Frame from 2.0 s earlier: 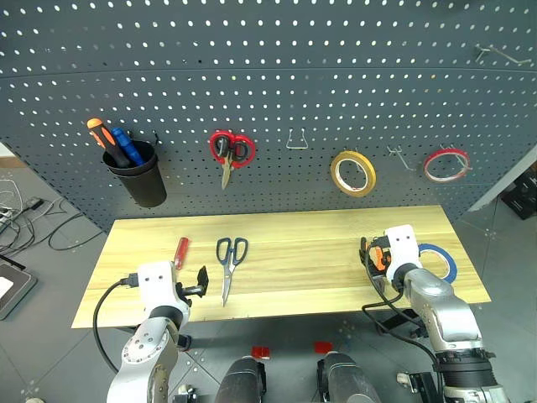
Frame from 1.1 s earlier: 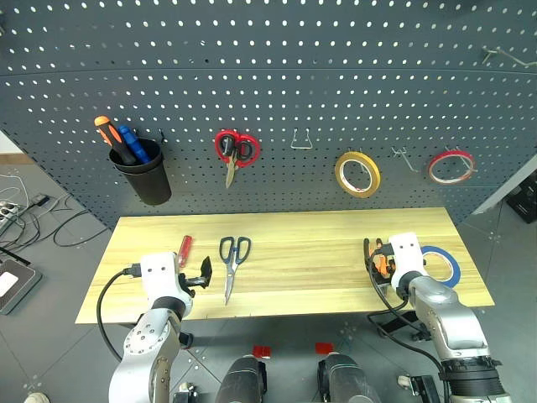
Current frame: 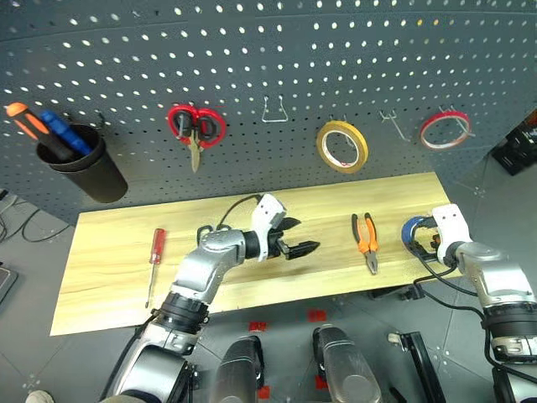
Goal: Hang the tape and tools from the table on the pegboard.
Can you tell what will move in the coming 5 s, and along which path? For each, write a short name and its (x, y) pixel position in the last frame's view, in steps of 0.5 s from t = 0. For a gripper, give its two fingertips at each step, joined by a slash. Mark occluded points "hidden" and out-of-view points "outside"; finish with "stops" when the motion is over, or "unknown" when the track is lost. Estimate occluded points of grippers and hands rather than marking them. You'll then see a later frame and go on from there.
blue tape roll: (424, 238) (420, 222) (422, 220) (421, 214) (415, 198) (408, 172) (398, 166) (388, 160) (373, 160) (385, 151) (390, 143)
orange and black pliers: (367, 242) (362, 228) (364, 228) (365, 231) (364, 238) (362, 246) (359, 247) (356, 248) (354, 249) (360, 244) (365, 238)
blue-handled scissors: (213, 254) (203, 245) (204, 243) (205, 246) (209, 253) (212, 259) (210, 263) (209, 266) (207, 269) (210, 260) (211, 251)
red-handled screwdriver: (154, 264) (142, 260) (142, 258) (145, 259) (150, 264) (155, 270) (153, 275) (151, 279) (149, 282) (153, 272) (152, 263)
left gripper: (321, 243)/(301, 222) (348, 258)/(333, 231) (348, 257)/(333, 228) (347, 247)/(330, 219) (341, 233)/(318, 207) (330, 216)/(303, 191) (332, 214)/(304, 190) (333, 212)/(305, 188) (328, 222)/(300, 199) (296, 272)/(277, 244) (294, 281)/(275, 251)
right gripper: (409, 243)/(440, 228) (400, 226)/(431, 213) (402, 226)/(423, 217) (402, 223)/(412, 216) (391, 215)/(400, 208) (378, 197)/(387, 189) (370, 201)/(385, 186) (363, 205)/(384, 183) (365, 212)/(391, 186) (347, 228)/(380, 211) (352, 225)/(380, 218)

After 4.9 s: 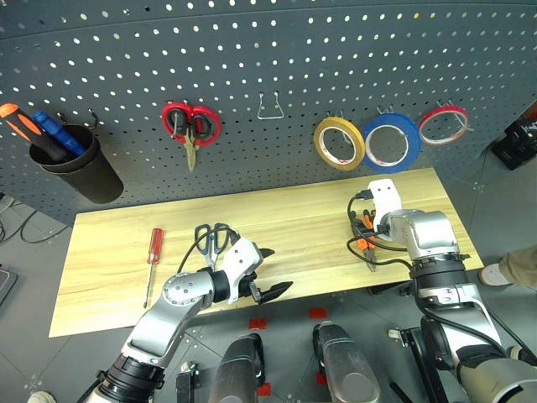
blue tape roll: (390, 144) (389, 139) (397, 137) (404, 139) (405, 157) (406, 164) (408, 165) (408, 165) (407, 163) (401, 163) (406, 150)
orange and black pliers: (365, 238) (365, 234) (359, 227) (340, 200) (314, 128) (307, 87) (301, 93) (297, 109) (296, 110) (296, 109) (292, 91)
blue-handled scissors: (211, 252) (211, 249) (210, 248) (212, 249) (221, 254) (224, 257) (225, 258) (225, 258) (225, 257) (225, 256) (221, 250)
red-handled screwdriver: (153, 264) (151, 262) (150, 261) (152, 260) (164, 259) hidden hidden hidden hidden hidden (165, 254)
left gripper: (294, 282)/(275, 252) (295, 276)/(276, 247) (296, 270)/(276, 239) (291, 257)/(265, 229) (258, 218)/(216, 201) (248, 186)/(203, 173) (252, 172)/(208, 158) (256, 170)/(214, 155) (251, 183)/(208, 170) (240, 214)/(193, 207) (232, 239)/(187, 237)
right gripper: (351, 224)/(382, 217) (355, 227)/(372, 222) (344, 220)/(362, 211) (321, 198)/(345, 181) (296, 118)/(327, 98) (287, 75)/(322, 56) (282, 81)/(316, 65) (275, 100)/(313, 83) (281, 134)/(319, 111) (301, 206)/(332, 172) (303, 257)/(310, 216)

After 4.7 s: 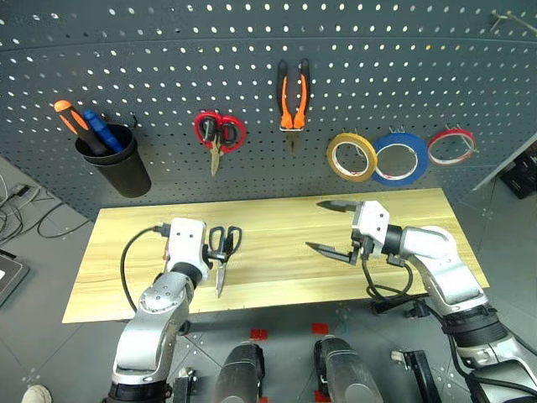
blue tape roll: (399, 159) (411, 144) (423, 130) (425, 126) (426, 130) (417, 143) (413, 157) (405, 165) (402, 165) (405, 162) (411, 147)
orange and black pliers: (293, 104) (291, 82) (289, 60) (285, 55) (290, 59) (290, 81) (296, 99) (299, 109) (297, 110) (297, 106) (296, 84)
blue-handled scissors: (223, 254) (220, 247) (216, 239) (225, 236) (226, 214) (222, 189) (217, 169) (219, 159) (227, 150) (226, 148) (218, 136)
red-handled screwdriver: (168, 258) (162, 251) (157, 245) (154, 245) (156, 245) hidden hidden hidden hidden hidden (164, 251)
left gripper: (232, 231)/(185, 228) (232, 245)/(188, 243) (232, 259)/(191, 257) (222, 256)/(216, 255) (222, 235)/(216, 234) (214, 217)/(208, 216) (206, 201)/(199, 200) (207, 195)/(196, 191) (216, 199)/(184, 187) (202, 225)/(158, 216) (176, 240)/(129, 237)
right gripper: (305, 243)/(316, 204) (301, 266)/(305, 224) (297, 289)/(294, 243) (299, 284)/(296, 241) (300, 266)/(303, 219) (297, 246)/(304, 199) (296, 226)/(306, 180) (296, 215)/(308, 170) (299, 219)/(311, 174) (291, 236)/(300, 192) (270, 246)/(277, 204)

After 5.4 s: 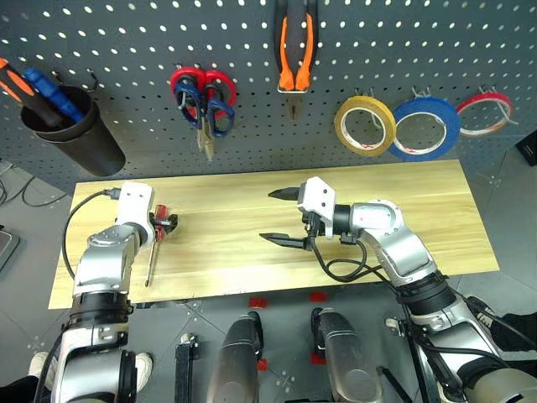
blue tape roll: (424, 128) (419, 121) (423, 121) (426, 134) (420, 157) (404, 164) (404, 164) (398, 164) (395, 165) (397, 165) (399, 167)
orange and black pliers: (295, 54) (285, 47) (286, 47) (296, 64) (303, 97) (294, 107) (292, 108) (291, 109) (291, 109) (292, 111) (294, 114)
blue-handled scissors: (205, 118) (186, 116) (190, 113) (209, 122) (227, 143) (217, 150) (217, 153) (218, 153) (221, 152) (222, 153) (226, 156)
red-handled screwdriver: (156, 242) (151, 242) (152, 242) (178, 201) (128, 130) (88, 50) (95, 95) (103, 132) (118, 139) (125, 141) (132, 142)
left gripper: (171, 222)/(133, 219) (163, 224)/(149, 222) (162, 224)/(149, 222) (192, 190)/(180, 182) (147, 107)/(127, 98) (101, 18)/(72, 12) (102, 74)/(81, 71) (108, 116)/(89, 114) (126, 117)/(75, 119) (170, 140)/(89, 138) (199, 203)/(138, 207)
right gripper: (258, 234)/(268, 195) (260, 229)/(271, 191) (261, 228)/(272, 190) (288, 217)/(299, 177) (280, 181)/(301, 143) (275, 165)/(300, 128) (271, 169)/(295, 131) (270, 171)/(293, 134) (271, 172)/(294, 134) (287, 180)/(317, 148) (318, 205)/(352, 185)

